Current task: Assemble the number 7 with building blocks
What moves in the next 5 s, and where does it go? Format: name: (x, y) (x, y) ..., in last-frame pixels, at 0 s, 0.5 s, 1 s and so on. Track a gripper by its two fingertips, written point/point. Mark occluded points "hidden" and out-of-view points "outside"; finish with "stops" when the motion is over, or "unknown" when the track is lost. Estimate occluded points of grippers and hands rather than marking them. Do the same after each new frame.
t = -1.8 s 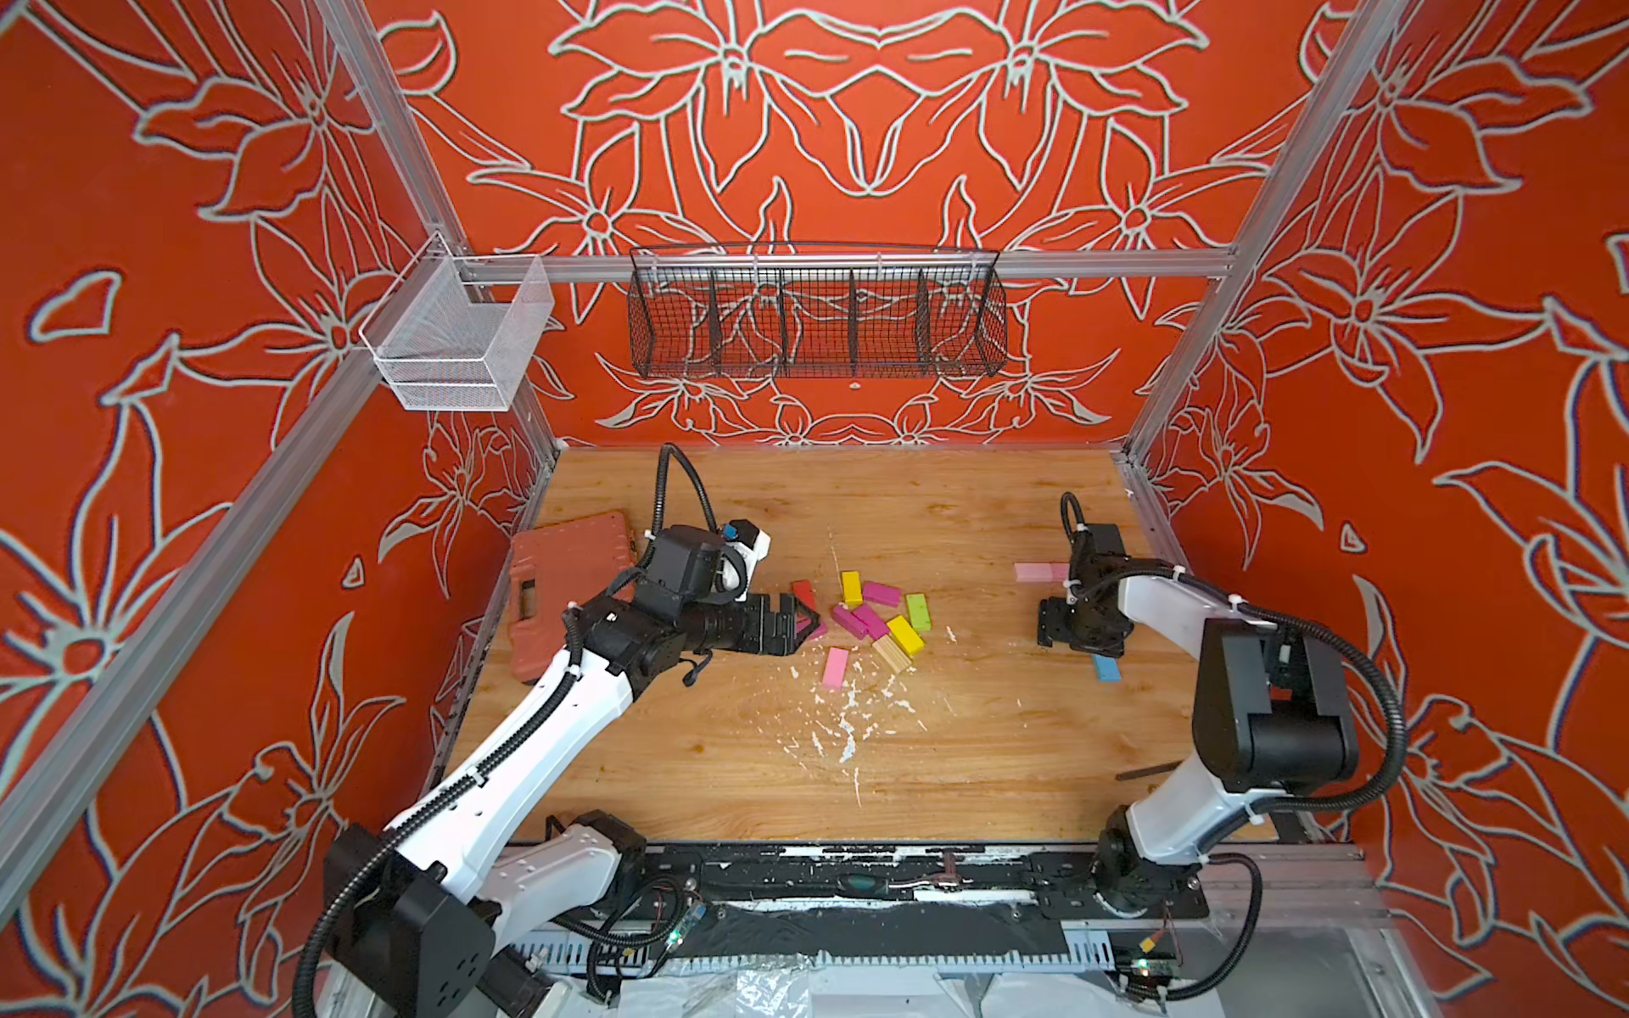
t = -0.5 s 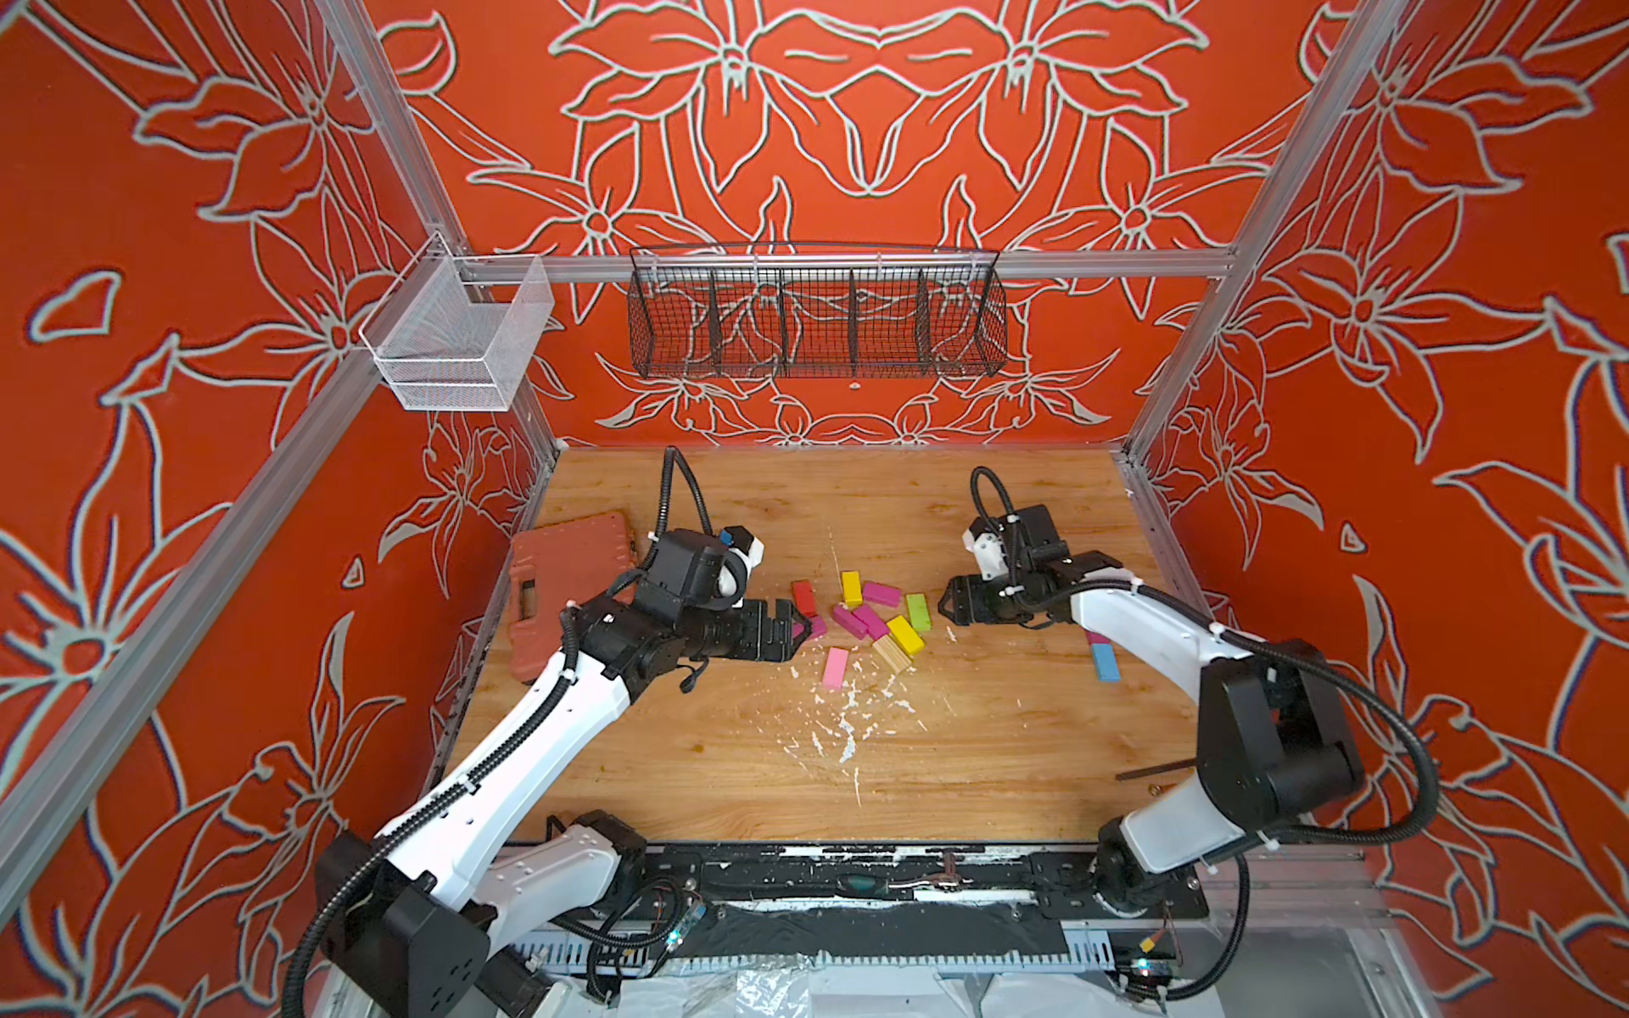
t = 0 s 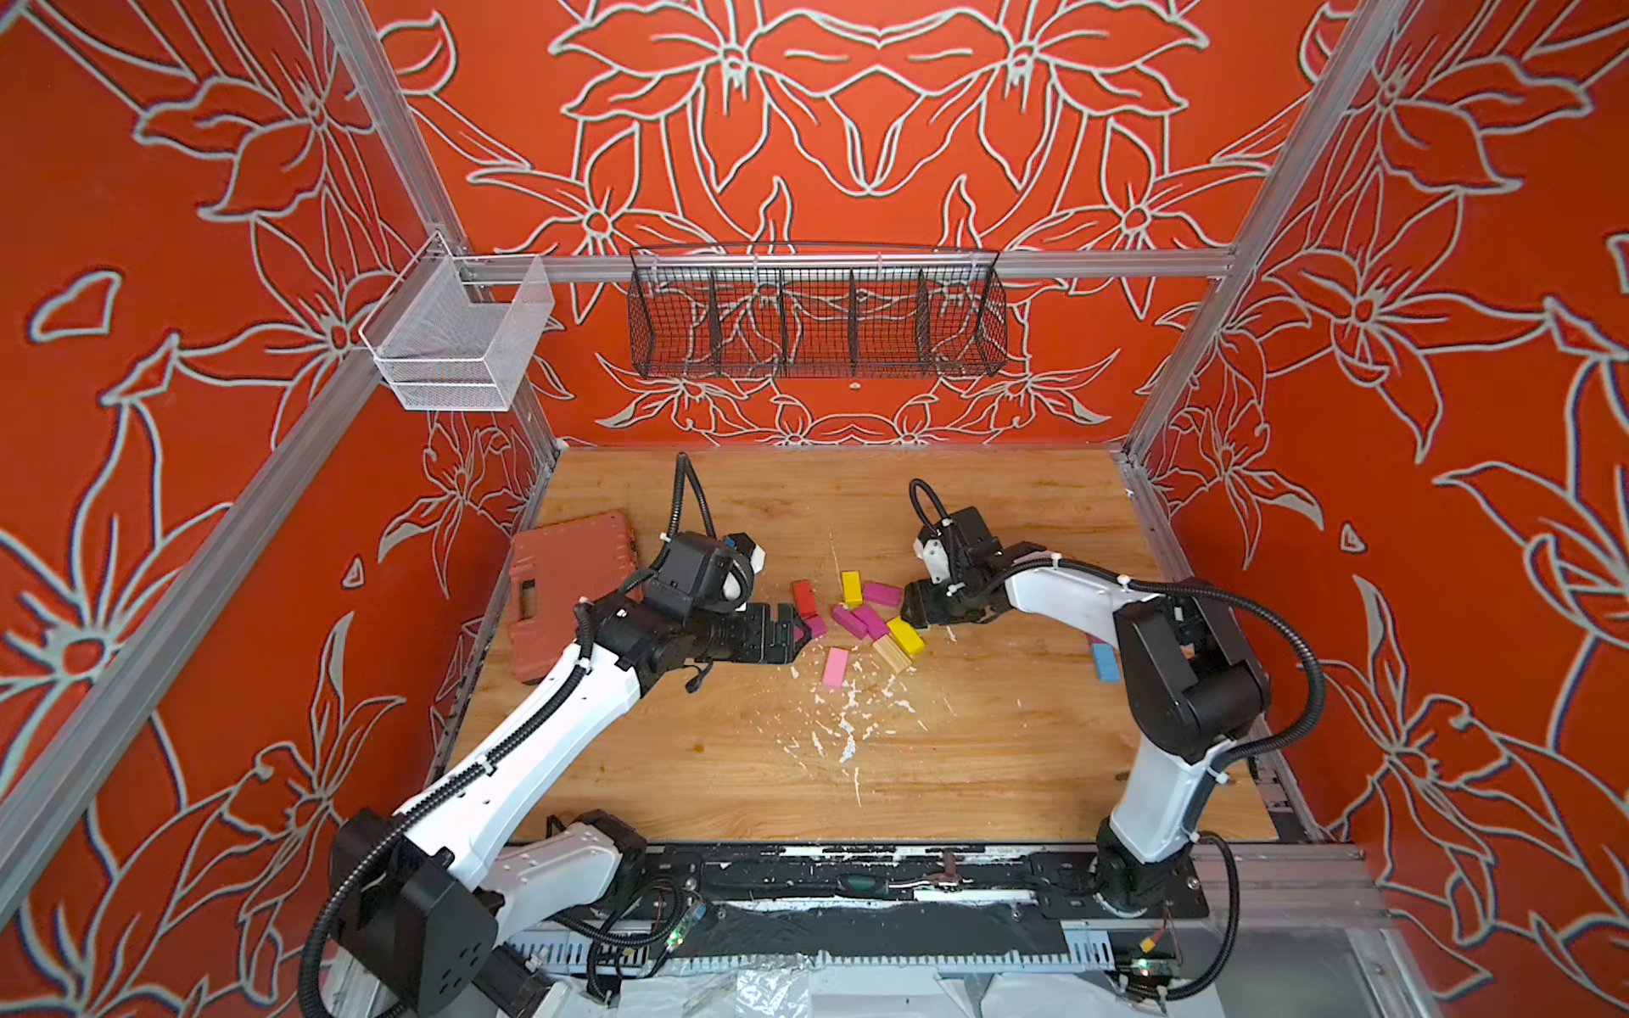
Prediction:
lime green block: (919, 613) (919, 613) (919, 613) (926, 608) (935, 601) (944, 593) (944, 598) hidden hidden hidden (939, 580)
right gripper: (904, 611)/(921, 626) (911, 608)/(929, 616) (909, 610)/(929, 618) (917, 605)/(936, 616) (929, 597)/(945, 614) (941, 588)/(954, 611) (943, 604)/(953, 629) (932, 608)/(943, 625) (920, 586)/(933, 599) (911, 575)/(924, 585) (904, 565)/(916, 573)

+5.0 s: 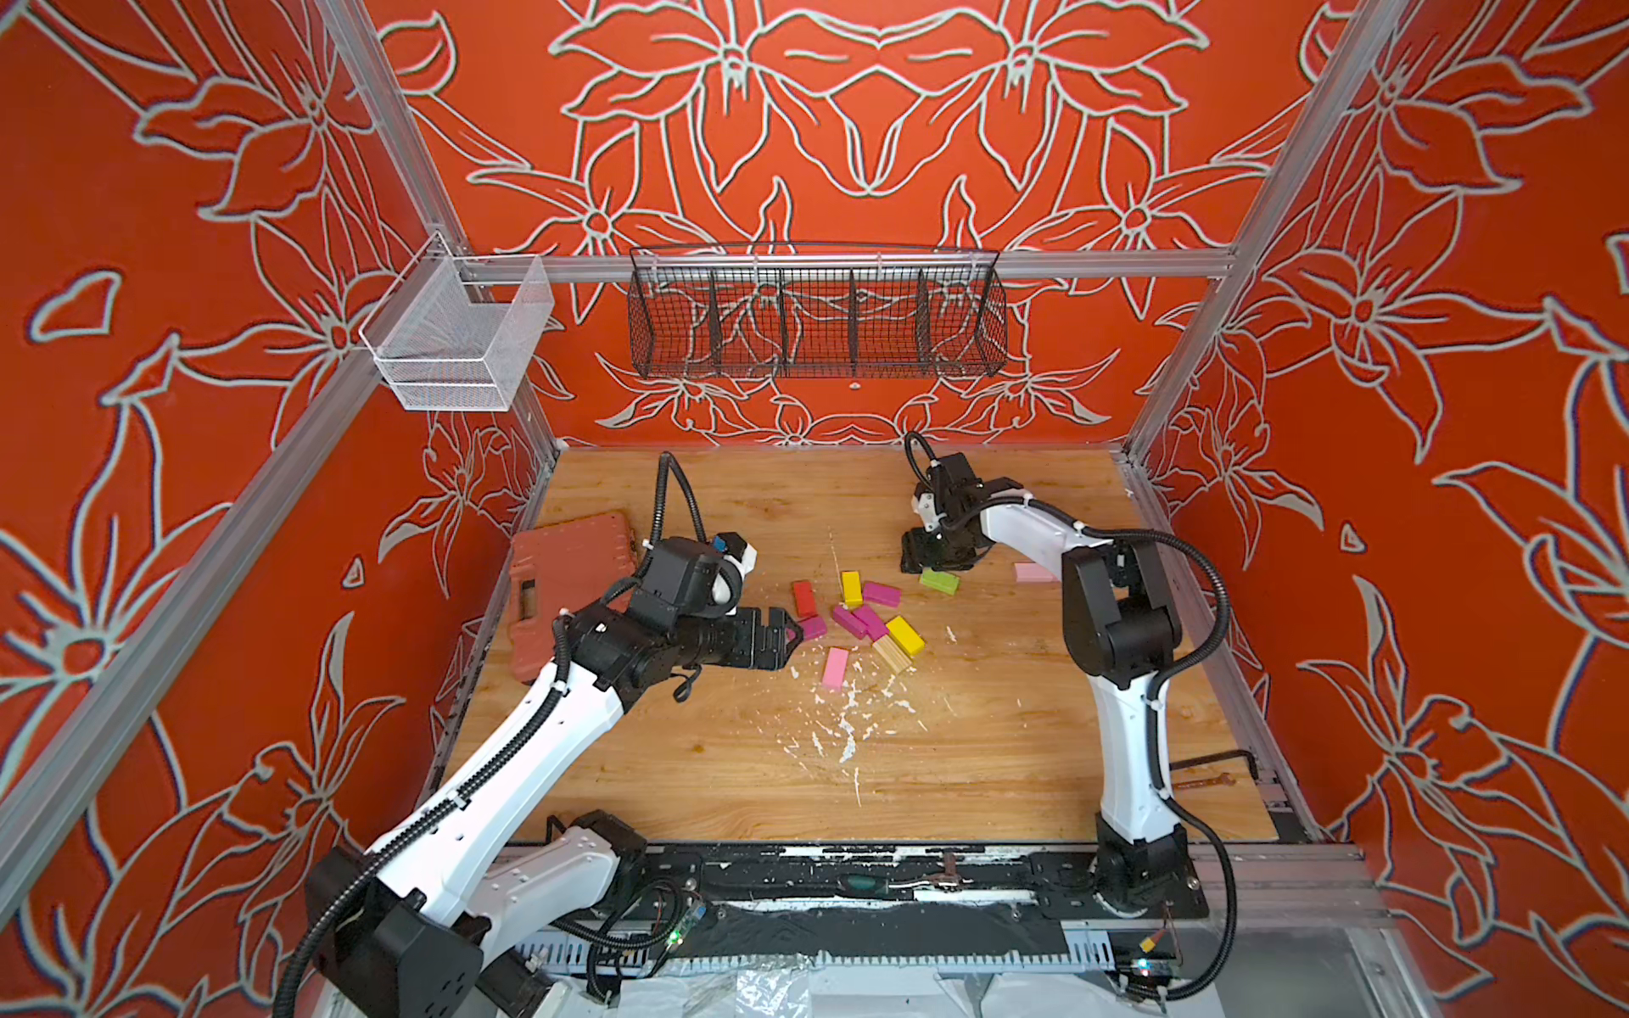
right gripper: (904, 565)/(916, 573) (899, 575)/(914, 583) (916, 585)/(929, 593) (913, 586)/(926, 594) (910, 588)/(922, 595) (902, 579)/(914, 586) (920, 576)/(932, 584) (925, 578)/(938, 587) (919, 583)/(931, 595) (912, 588)/(924, 603) (905, 618)/(922, 643)

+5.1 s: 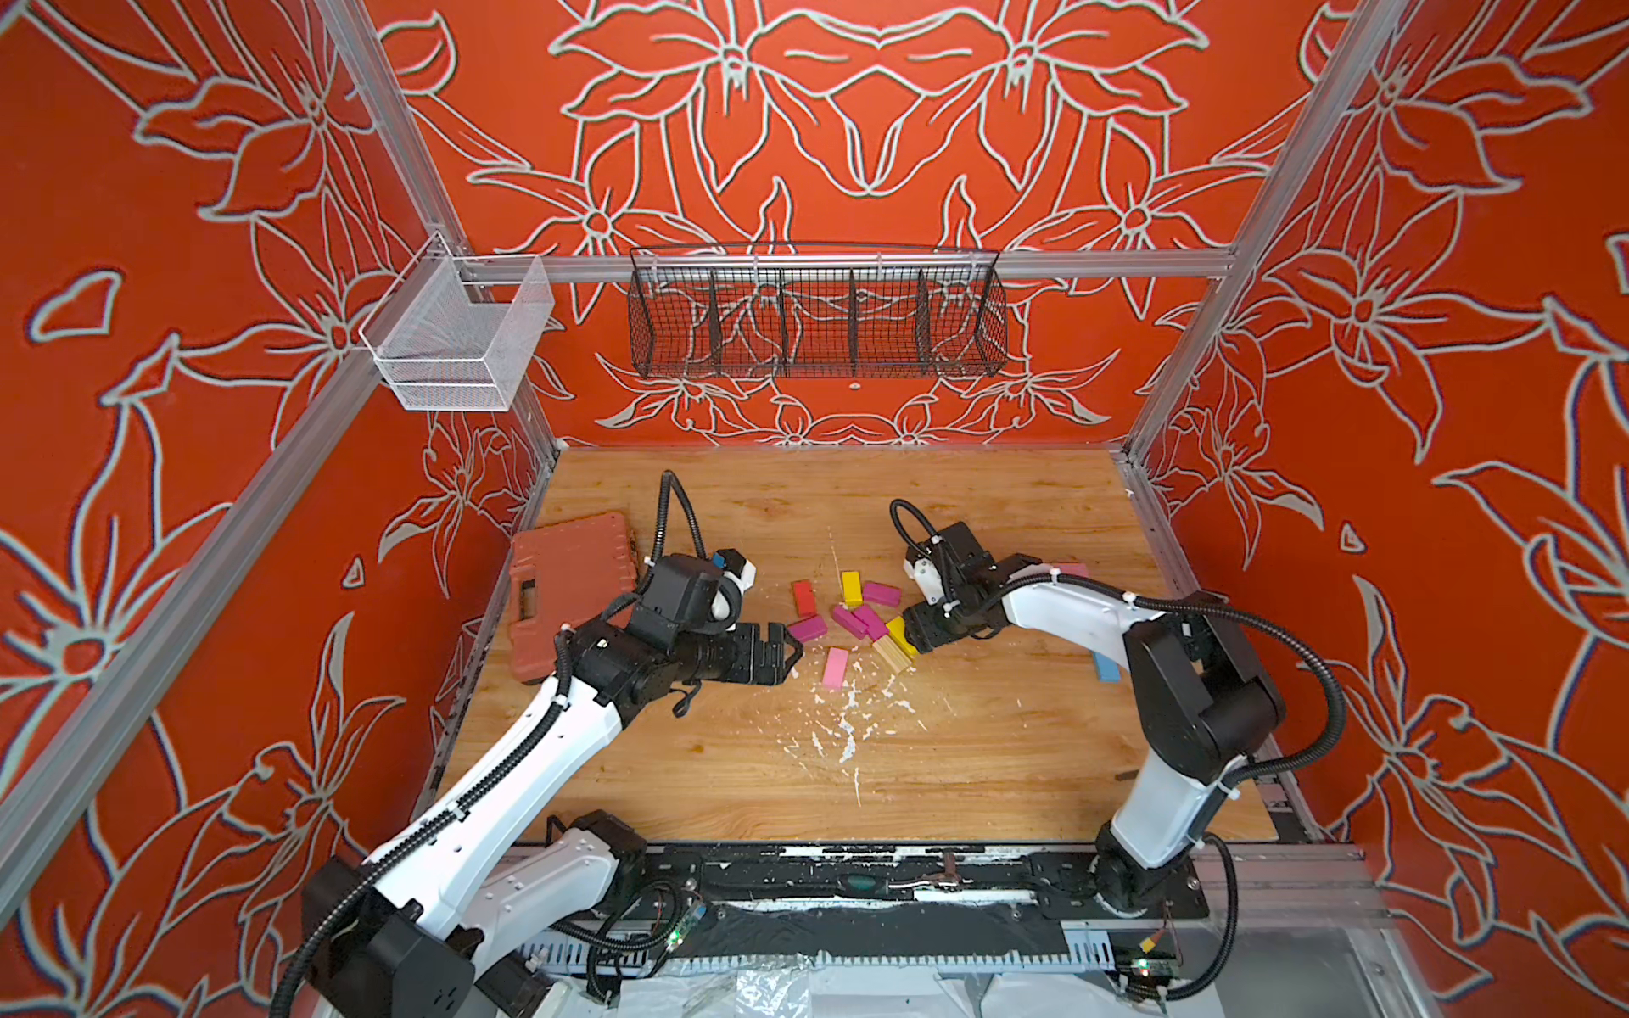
yellow block: (904, 636) (904, 636) (899, 598) (894, 560) (896, 578) hidden hidden hidden (899, 578) stops
left gripper: (802, 646)/(799, 657) (802, 646)/(799, 657) (802, 645)/(799, 655) (802, 644)/(799, 654) (799, 644)/(797, 654) (797, 644)/(795, 655) (795, 644)/(792, 656) (784, 650)/(781, 663) (766, 659)/(764, 672) stops
right gripper: (904, 624)/(921, 652) (893, 631)/(914, 659) (895, 594)/(914, 622) (896, 557)/(914, 585) (888, 568)/(911, 593) (887, 572)/(909, 596) (886, 576)/(907, 599) (879, 562)/(897, 583) (873, 550)/(888, 568) stops

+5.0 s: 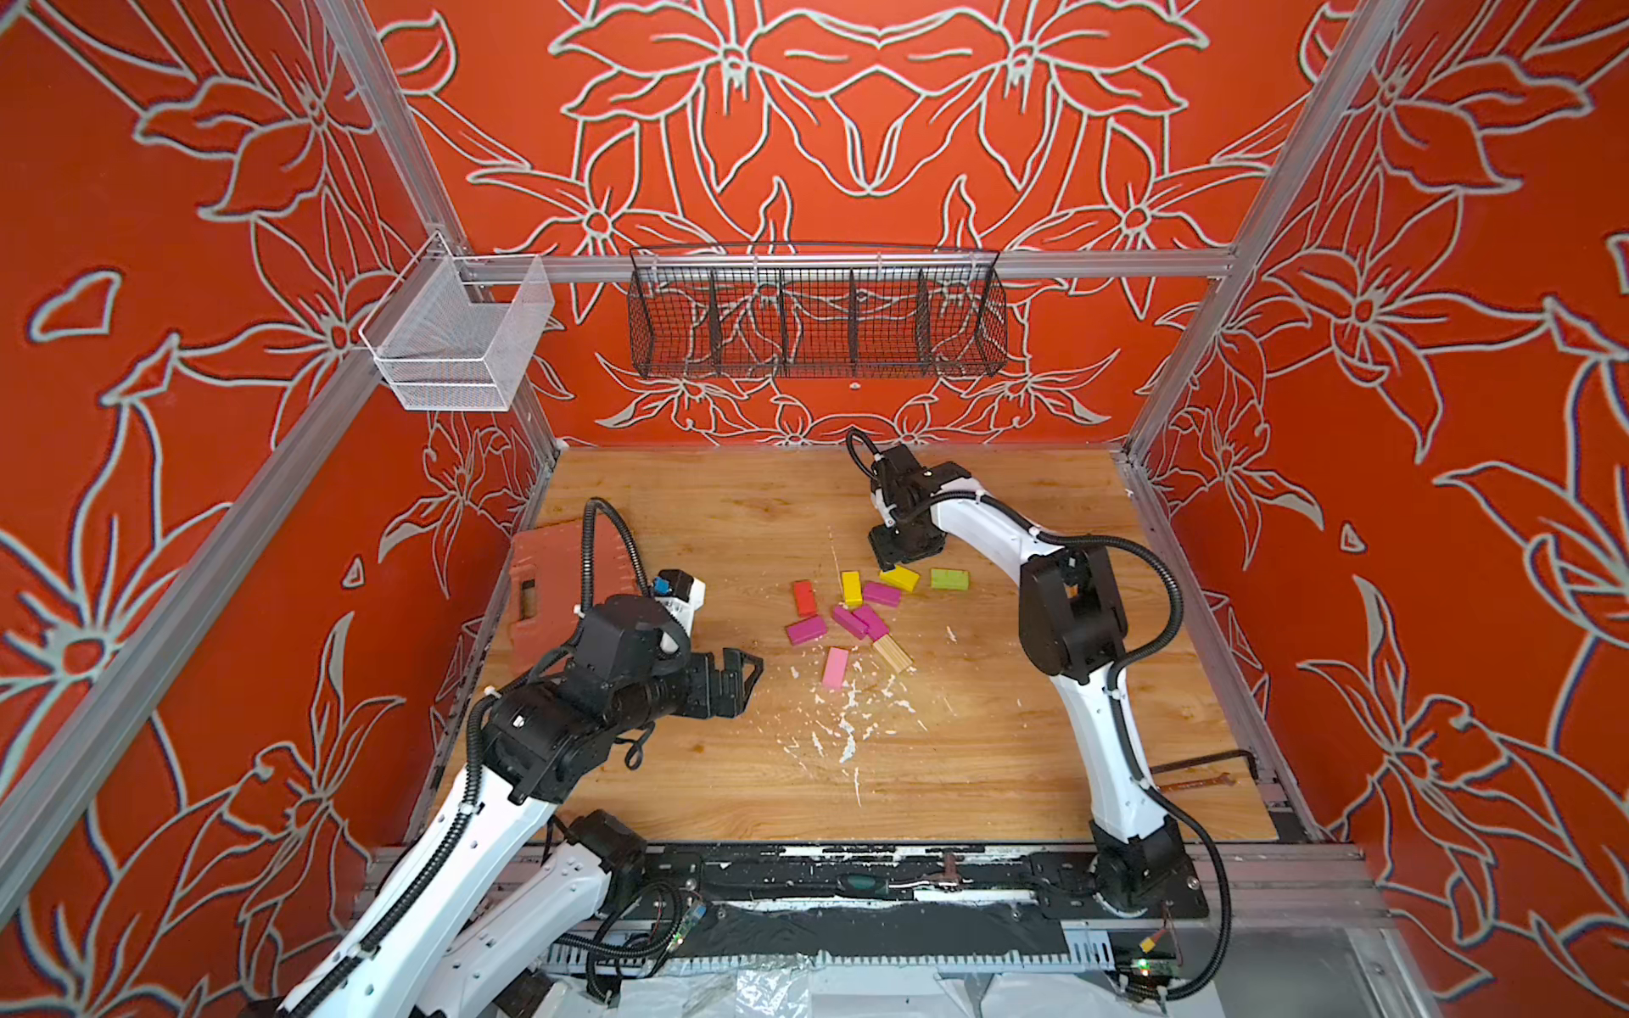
right gripper: (876, 557)/(888, 570) (876, 562)/(888, 575) (873, 560)/(886, 573) (881, 575)/(893, 590) (897, 566)/(910, 580) stops

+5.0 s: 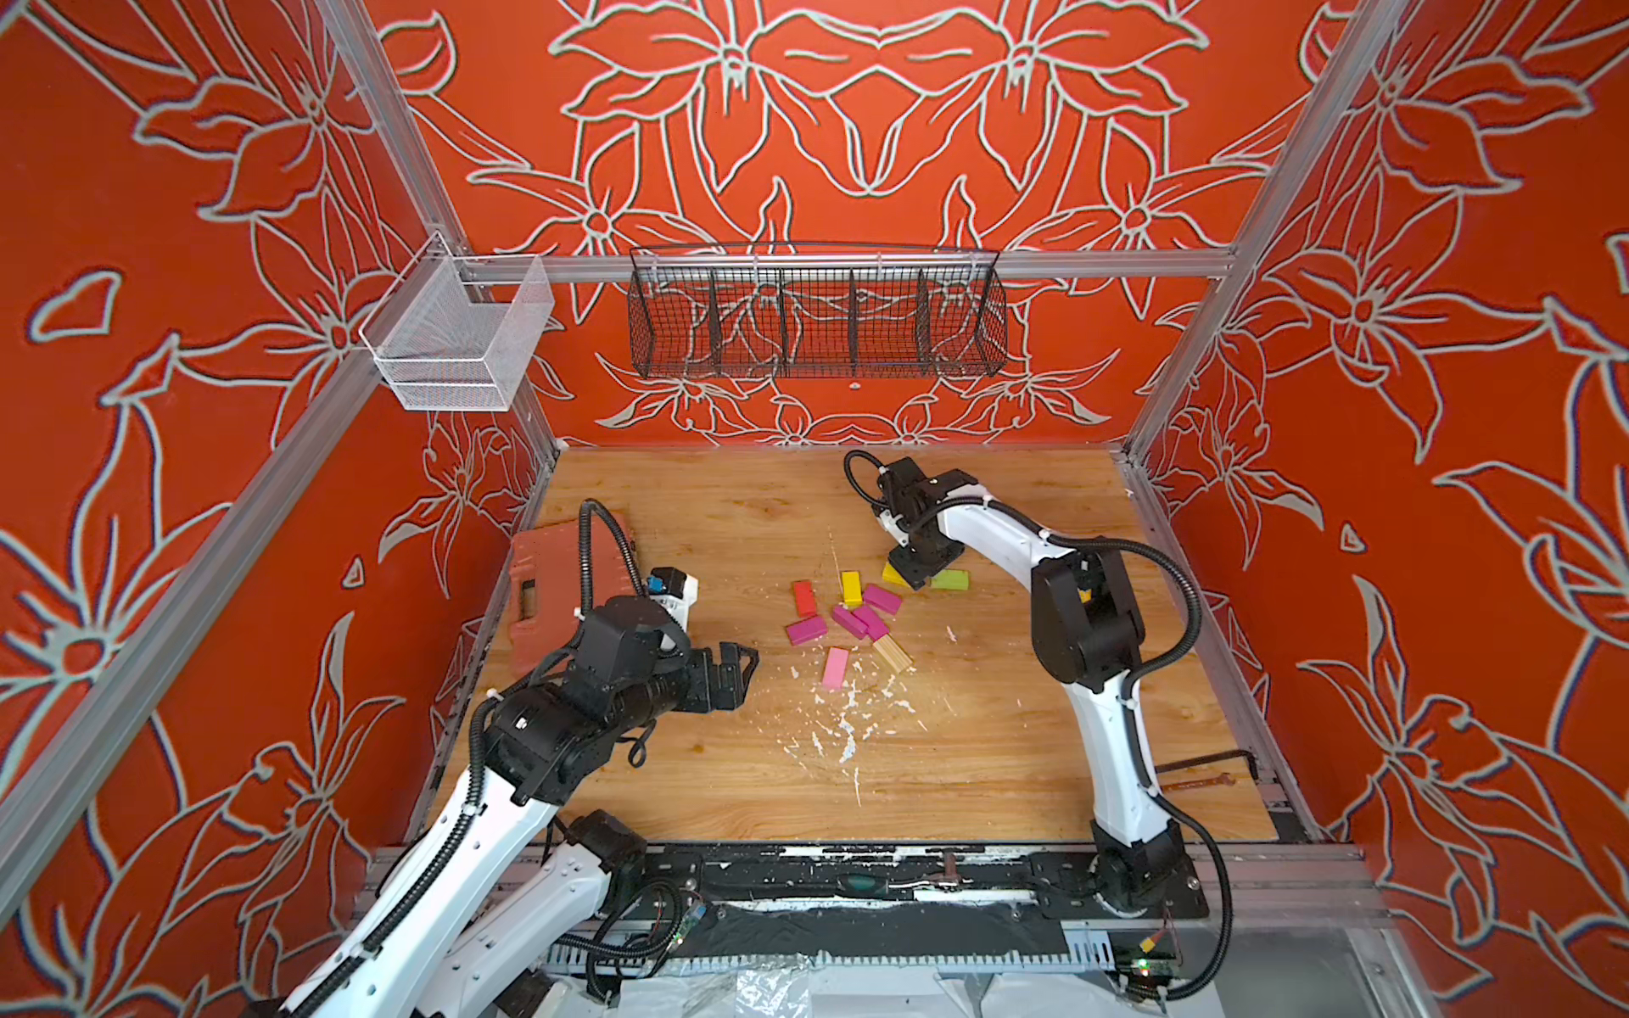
right gripper: (896, 570)/(916, 588) (881, 549)/(897, 565) (874, 559)/(887, 572) (876, 564)/(889, 577) (878, 567)/(891, 580) (882, 572)/(895, 584) (889, 577)/(902, 589) (895, 580)/(910, 595) (911, 590)/(924, 603) stops

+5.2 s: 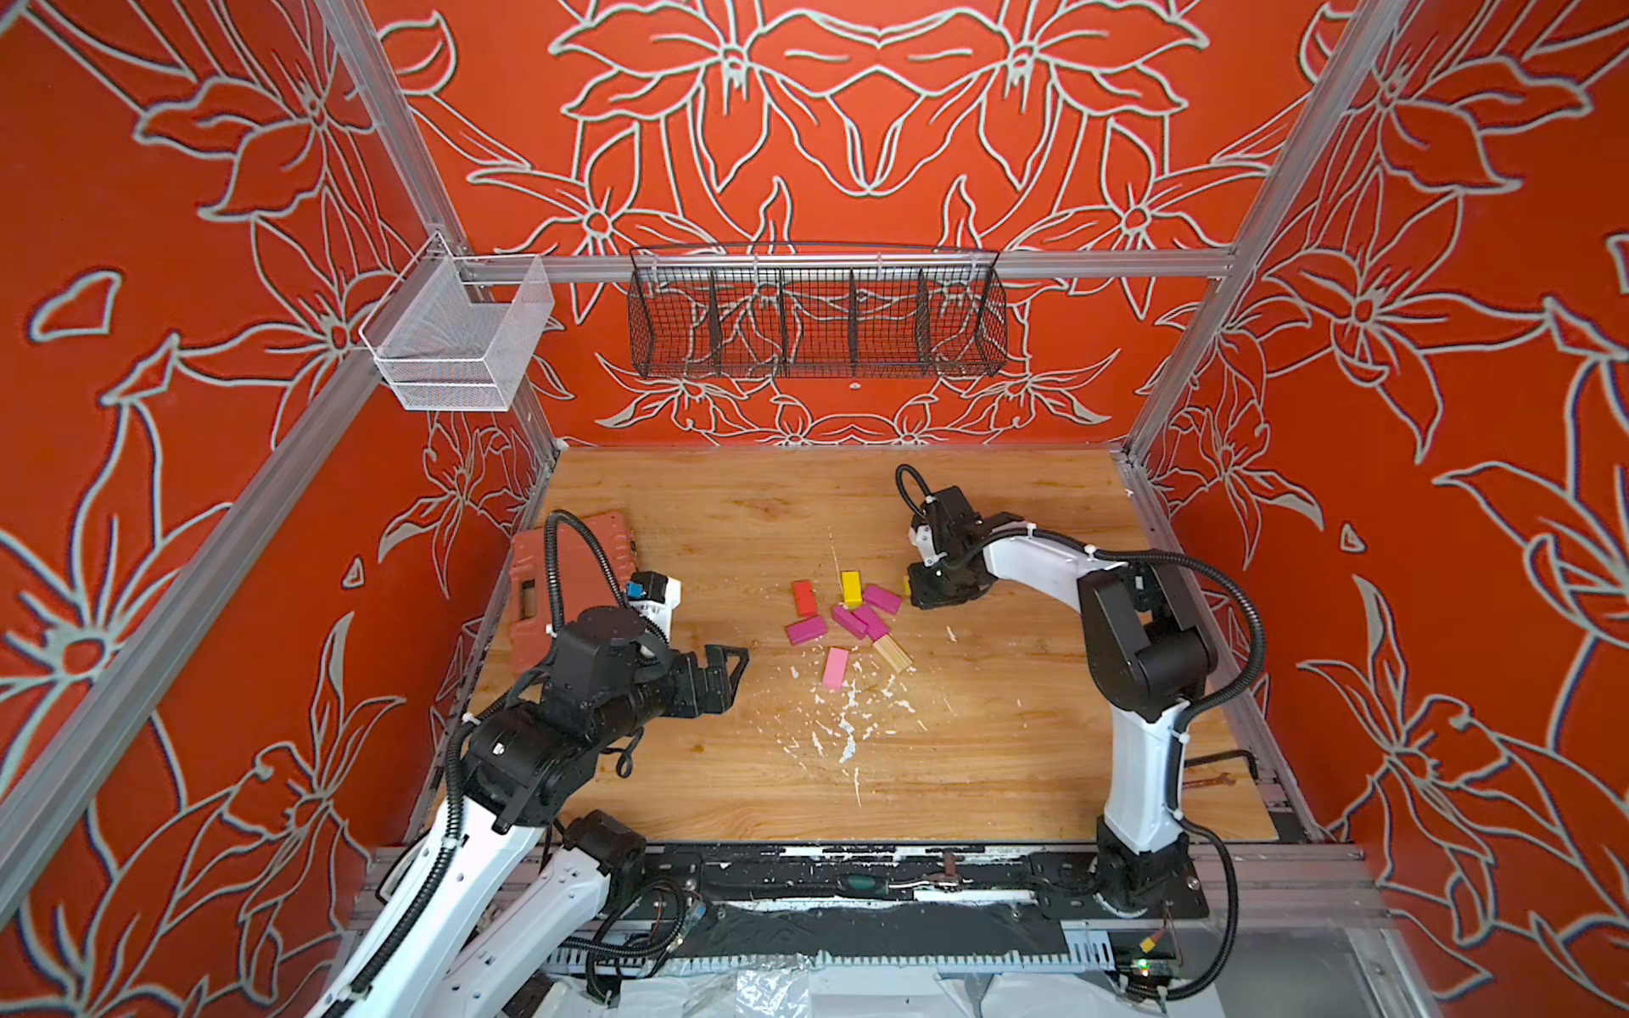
left gripper: (748, 652)/(746, 664) (748, 652)/(746, 664) (748, 652)/(746, 664) (748, 652)/(746, 664) (765, 652)/(762, 664) (780, 650)/(778, 663) stops
right gripper: (911, 598)/(924, 608) (907, 596)/(920, 607) (903, 595)/(915, 605) (899, 593)/(911, 603) (886, 598)/(898, 610) (875, 596)/(887, 609) (866, 590)/(880, 604) (867, 580)/(883, 596) (873, 576)/(888, 591) stops

